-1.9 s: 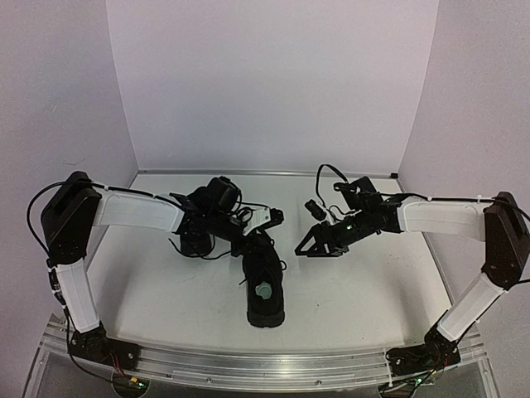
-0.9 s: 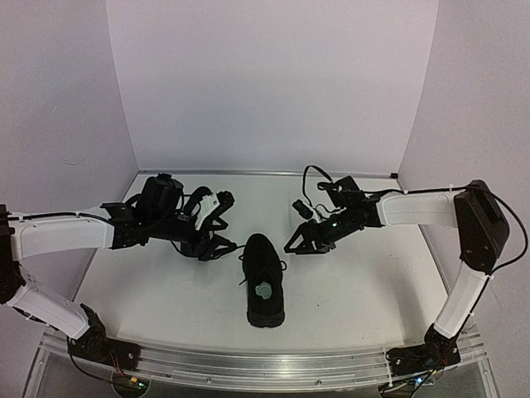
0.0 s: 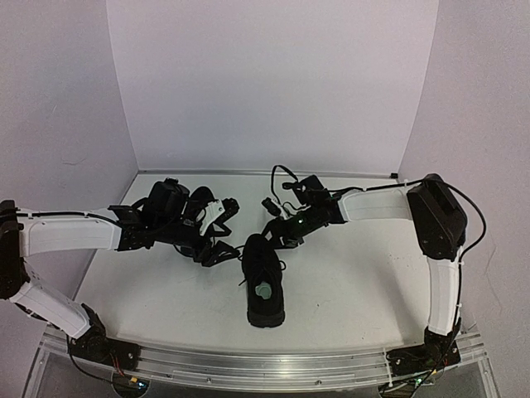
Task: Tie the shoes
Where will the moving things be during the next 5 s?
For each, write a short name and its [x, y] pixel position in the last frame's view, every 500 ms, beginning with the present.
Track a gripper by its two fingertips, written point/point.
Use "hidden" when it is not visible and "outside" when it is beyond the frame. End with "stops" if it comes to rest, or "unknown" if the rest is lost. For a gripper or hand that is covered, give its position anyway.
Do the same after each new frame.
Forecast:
left gripper: [239, 255]/[240, 252] [239, 250]/[240, 247] [246, 246]/[248, 244] [253, 242]/[255, 240] [274, 240]/[276, 237] [276, 236]/[277, 233] [249, 255]/[251, 252] [229, 275]/[230, 272] [237, 284]/[239, 280] [244, 282]/[246, 278] [247, 277]/[248, 275]
right gripper: [262, 241]/[261, 237] [263, 241]/[261, 237] [281, 231]/[280, 227] [300, 221]/[299, 217] [308, 227]/[307, 223] [309, 231]/[308, 227] [299, 248]/[297, 245] [286, 262]/[284, 258] [279, 263]/[277, 258] [281, 266]/[279, 262] [282, 266]/[280, 263]

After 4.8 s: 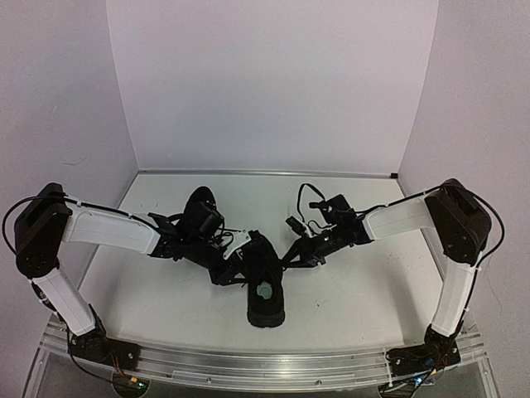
left gripper: [248, 281]/[249, 277] [245, 274]/[246, 273] [238, 271]/[238, 269] [229, 266]/[229, 265] [220, 269]/[220, 267] [236, 259]/[237, 256] [242, 256]/[243, 253] [242, 253]/[243, 251] [235, 250]/[236, 249] [231, 250]/[232, 248] [229, 250]/[230, 248]
right gripper: [282, 266]/[280, 263] [281, 267]/[280, 264] [280, 271]/[278, 266] [278, 267]/[277, 260] [278, 269]/[276, 262] [280, 266]/[278, 261] [280, 264]/[278, 260] [283, 264]/[282, 261] [290, 266]/[288, 263] [294, 267]/[293, 265] [297, 270]/[296, 267]

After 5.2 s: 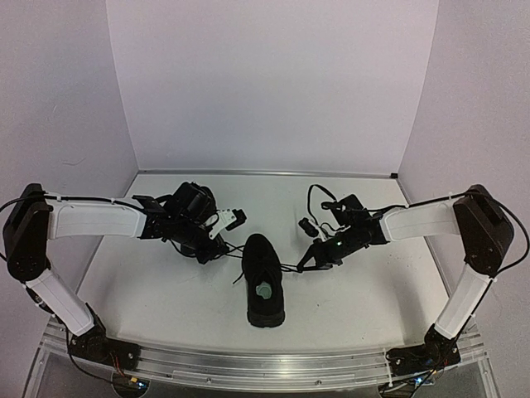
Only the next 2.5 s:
left gripper: [229, 250]/[229, 249] [228, 250]/[228, 248] [227, 250]/[228, 248] [227, 250]/[229, 246] [218, 215]/[221, 210] [179, 240]/[181, 227]
right gripper: [298, 270]/[296, 268] [299, 270]/[297, 268] [300, 270]/[298, 268] [290, 242]/[288, 238] [290, 214]/[289, 209] [322, 254]/[321, 249]

